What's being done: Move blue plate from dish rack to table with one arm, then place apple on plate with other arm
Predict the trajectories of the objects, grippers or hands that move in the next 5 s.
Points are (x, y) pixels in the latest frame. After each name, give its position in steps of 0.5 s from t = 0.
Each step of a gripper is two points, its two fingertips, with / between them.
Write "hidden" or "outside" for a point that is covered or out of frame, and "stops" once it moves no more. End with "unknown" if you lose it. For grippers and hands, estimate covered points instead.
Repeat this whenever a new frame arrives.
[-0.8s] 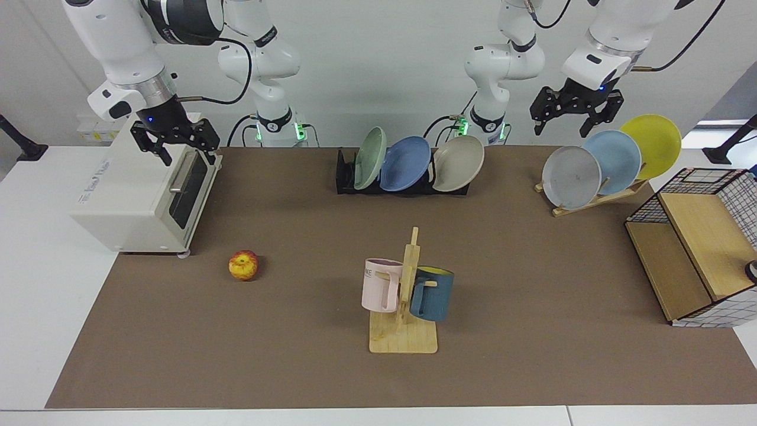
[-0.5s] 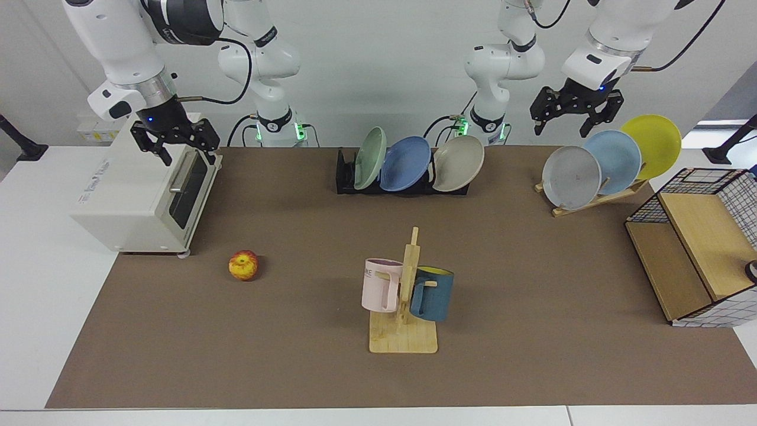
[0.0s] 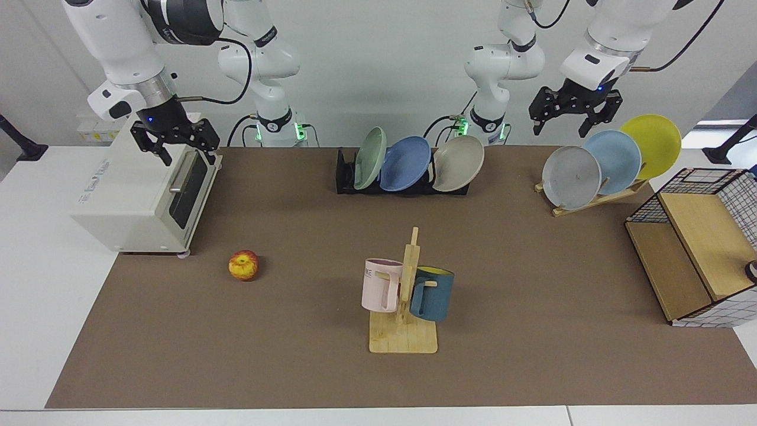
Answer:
blue plate: (405, 163) (405, 163) (405, 163) (405, 163) (405, 163) (405, 163) (403, 163) (413, 169) (427, 183) (432, 220) (428, 229)
robot's left gripper: (531, 132)/(573, 134) (530, 132)/(573, 134) (530, 132)/(573, 134) (506, 130)/(546, 134) (433, 156)/(465, 163) (409, 155)/(437, 162) (416, 158)/(426, 161) (427, 160)/(432, 161) (452, 178)/(457, 179) (454, 216)/(458, 216) (448, 226)/(452, 227)
robot's right gripper: (172, 166)/(213, 164) (175, 166)/(215, 164) (172, 175)/(213, 174) (205, 243)/(242, 240) (225, 259)/(260, 254) (227, 275)/(261, 268) (227, 280)/(261, 273) (229, 280)/(261, 273) (243, 279)/(269, 273) (242, 279)/(271, 275) (249, 273)/(278, 272)

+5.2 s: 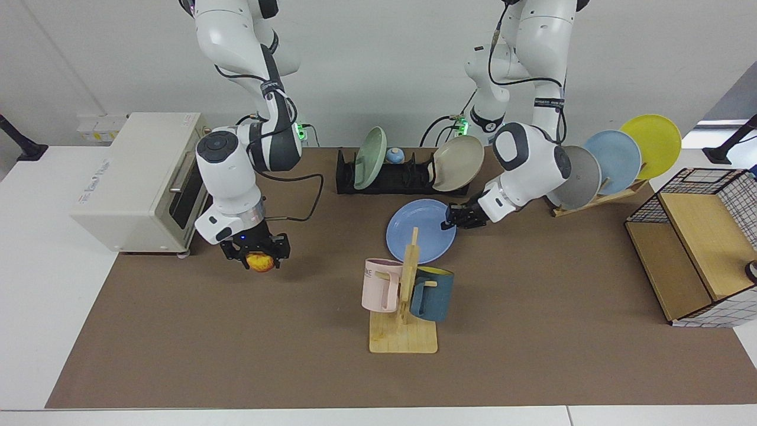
red-yellow apple: (260, 258) (250, 248) (295, 240) (325, 234) (386, 223) (405, 224) stops
robot's left gripper: (441, 229)/(445, 230) (435, 236)/(453, 241) (449, 232)/(481, 237) (471, 184)/(508, 185) (492, 140)/(531, 139) (504, 141)/(542, 139) (508, 141)/(547, 138) (515, 139)/(554, 136) stops
robot's right gripper: (250, 267)/(277, 267) (245, 257)/(272, 258) (280, 250)/(306, 253) (363, 234)/(388, 234) (397, 229)/(420, 231) (396, 232)/(420, 234) (398, 233)/(421, 234) (391, 234)/(422, 236) (304, 223)/(339, 227) (214, 217)/(251, 217) (204, 192)/(244, 190)

